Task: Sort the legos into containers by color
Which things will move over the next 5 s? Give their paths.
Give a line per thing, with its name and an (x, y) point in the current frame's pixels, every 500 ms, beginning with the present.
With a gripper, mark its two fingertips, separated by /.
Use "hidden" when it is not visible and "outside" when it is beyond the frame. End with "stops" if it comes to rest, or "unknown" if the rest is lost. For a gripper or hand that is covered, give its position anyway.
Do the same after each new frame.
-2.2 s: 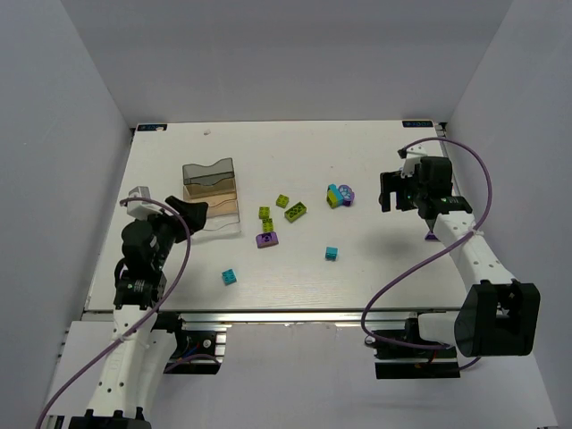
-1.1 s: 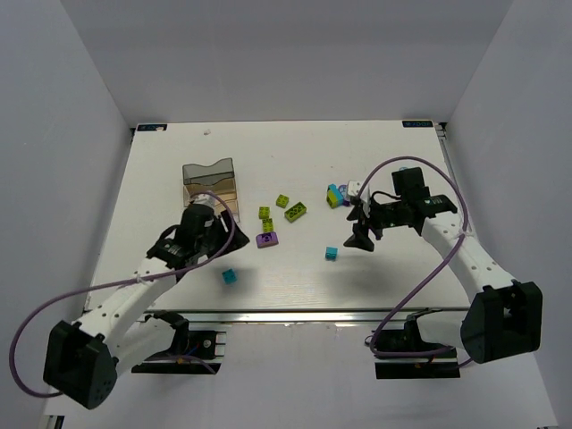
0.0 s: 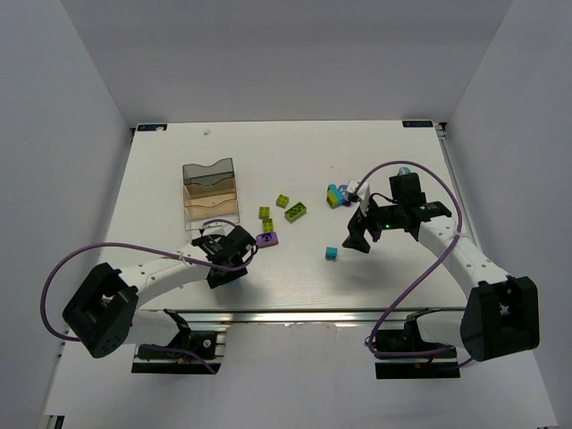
small teal square brick: (331, 254) (331, 254) (331, 254) (331, 254) (331, 254) (331, 254) (331, 254) (332, 253) (303, 235) (250, 208) (228, 218)
robot's left gripper: (220, 281)/(237, 274) (225, 278)/(235, 274) (239, 235)/(250, 231) (201, 218)/(211, 213) (193, 219)/(202, 215) (187, 215)/(205, 207) (184, 216)/(197, 207) (182, 228)/(197, 217) (175, 227)/(190, 214) (173, 227)/(188, 213) (174, 232)/(188, 217)
robot's right gripper: (342, 244)/(350, 221) (342, 244)/(351, 222) (346, 233)/(346, 233) (346, 233)/(346, 233) (342, 238)/(348, 225) (337, 245)/(344, 222) (331, 253)/(335, 229) (328, 257)/(330, 239) (322, 249)/(322, 244) (234, 209)/(235, 203) (220, 208)/(222, 202)

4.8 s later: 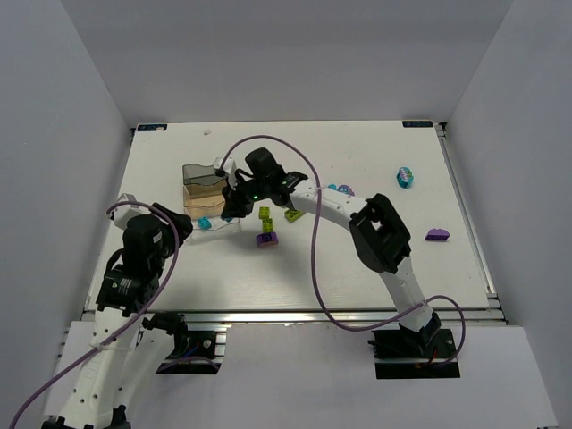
small teal square brick: (228, 216) (229, 221) (229, 226) stops
teal rounded printed brick: (405, 177) (405, 177) (405, 177) (405, 177) (405, 177) (399, 180) (327, 171) (253, 198) (219, 208) (217, 206) (219, 220)
robot's left gripper: (173, 231)/(187, 216) (176, 231)/(190, 217) (194, 222)/(197, 218) (205, 220)/(214, 211) (206, 217)/(215, 208) (206, 217)/(215, 208) (202, 216)/(212, 206) (191, 212)/(203, 200) (180, 219)/(193, 207) stops
robot's right gripper: (223, 214)/(224, 209) (217, 212)/(224, 196) (275, 168)/(288, 152) (397, 169)/(423, 164) (399, 177)/(422, 174) (399, 180)/(412, 178) (379, 173)/(389, 170) (273, 199)/(274, 187) (224, 215)/(224, 203) (220, 211)/(222, 198) (221, 214)/(225, 197)

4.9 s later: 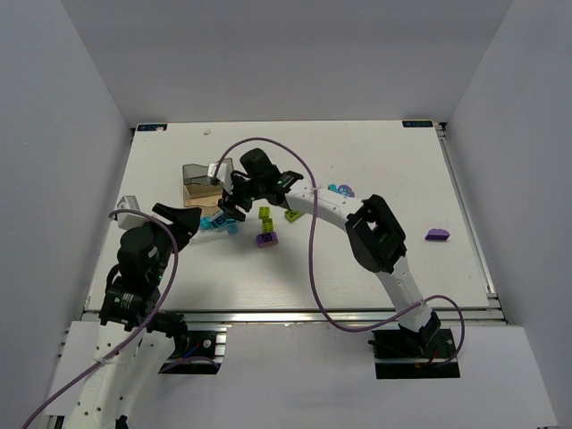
robot's left gripper: (186, 220)/(198, 208) (211, 208)/(211, 208) (253, 209)/(267, 202) (282, 204)/(299, 203) (285, 207)/(300, 213) (291, 202)/(305, 209) (288, 194)/(305, 199) (269, 199)/(290, 200) (249, 206)/(270, 202) (242, 208)/(263, 202) (240, 208)/(260, 202)
robot's right gripper: (223, 216)/(226, 196) (268, 178)/(271, 168) (338, 184)/(353, 165) (357, 194)/(373, 178) (360, 195)/(375, 179) (359, 196)/(374, 183) (361, 189)/(371, 173) (352, 203)/(347, 179) (344, 200)/(339, 177) (343, 199)/(339, 176) (345, 206)/(338, 185)

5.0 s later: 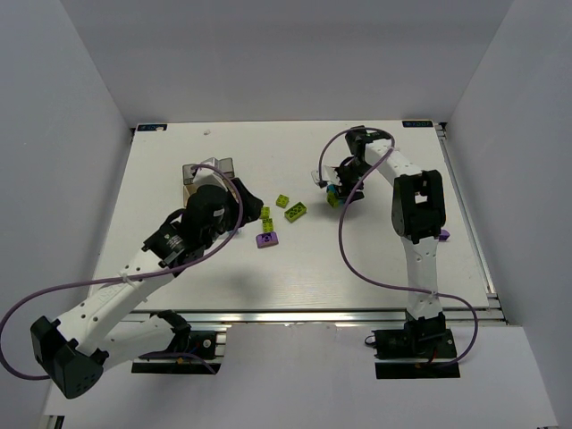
purple rounded flower brick: hidden hidden (315, 204) (312, 203) (310, 202) (308, 199) (292, 193) (264, 189) hidden (220, 195) (218, 195)
long teal brick: (336, 195) (324, 186) (311, 195) (303, 202) (301, 201) (291, 200) (250, 196) (201, 198) (191, 210) (202, 208) (216, 204)
lime green brick: (333, 200) (319, 192) (306, 199) (298, 207) (296, 207) (286, 206) (248, 204) (202, 208) (192, 218) (202, 216) (215, 213)
robot's left gripper: (241, 208)/(261, 201) (277, 203)/(293, 198) (293, 205)/(309, 199) (296, 206)/(307, 201) (298, 206)/(305, 202) (283, 205)/(290, 202) (247, 203)/(255, 199) (190, 213)/(198, 207) (184, 218)/(193, 211) (190, 216)/(199, 209) (204, 212)/(212, 205)
robot's right gripper: (346, 204)/(340, 188) (338, 203)/(334, 185) (311, 217)/(308, 196) (307, 218)/(305, 197) (308, 217)/(307, 195) (304, 210)/(305, 187) (294, 203)/(297, 182) (230, 184)/(239, 169) (213, 186)/(224, 174) stops

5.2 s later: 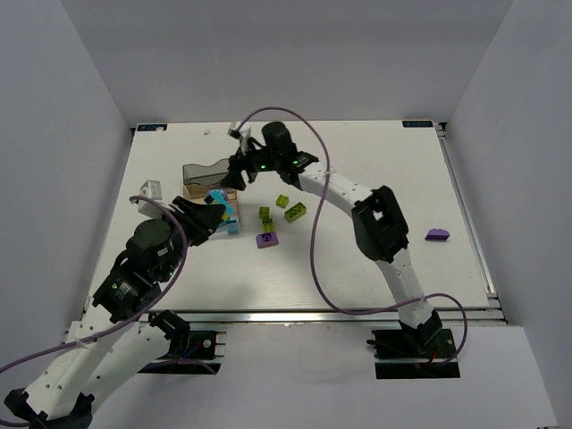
long teal brick: (221, 203) (270, 217) (284, 215) (286, 216) (284, 217) (283, 220) (277, 211) (253, 210) (231, 204) (227, 211) (225, 214)
lime green brick: (220, 212) (264, 223) (277, 220) (279, 222) (276, 222) (271, 224) (251, 222) (215, 215) (206, 217) hidden hidden
robot's left gripper: (217, 210)/(224, 205) (265, 217)/(272, 219) (280, 214)/(285, 221) (281, 215)/(286, 223) (279, 216)/(284, 223) (273, 220)/(279, 228) (256, 215)/(264, 220) (204, 210)/(214, 205) (198, 217)/(207, 211) (199, 216)/(208, 210) (202, 191)/(212, 184)
robot's right gripper: (221, 182)/(229, 168) (310, 182)/(306, 164) (306, 215)/(295, 196) (287, 220)/(277, 205) (282, 215)/(277, 208) (282, 216)/(277, 210) (277, 196)/(277, 189) (245, 210)/(248, 202) (221, 201)/(225, 193) (220, 211)/(228, 194) (250, 189)/(258, 169)

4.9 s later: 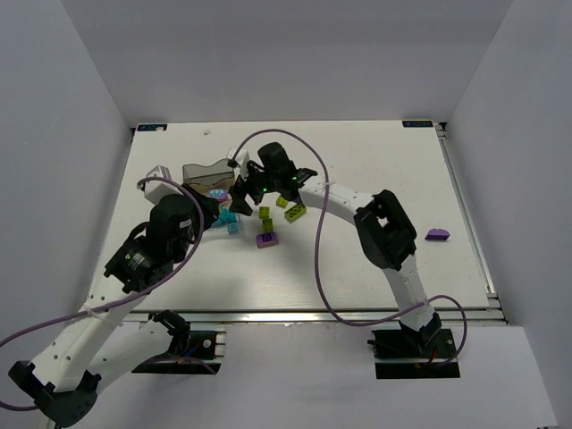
lime green brick: hidden (208, 186) (206, 176) (205, 173) (209, 181) stops
purple curved brick: (437, 235) (437, 235) (437, 235) (437, 235) (437, 235) (437, 235) (437, 235) hidden (431, 233) (393, 214) (314, 198)
robot's left gripper: (205, 206)/(215, 199) (206, 187)/(215, 180) (201, 171)/(210, 166) (199, 170)/(208, 166) (194, 166)/(212, 158) (201, 186)/(223, 175) (211, 194)/(233, 183) (219, 199)/(241, 188) (216, 198)/(238, 188) (209, 195)/(225, 187) (192, 205)/(210, 195)
robot's right gripper: (231, 208)/(240, 187) (304, 166)/(306, 163) (314, 193)/(324, 173) (320, 195)/(330, 175) (333, 188)/(349, 170) (388, 217)/(398, 192) (428, 231)/(431, 208) (435, 237)/(436, 217) (432, 241)/(433, 235) (359, 198)/(360, 192) (250, 161)/(253, 156)

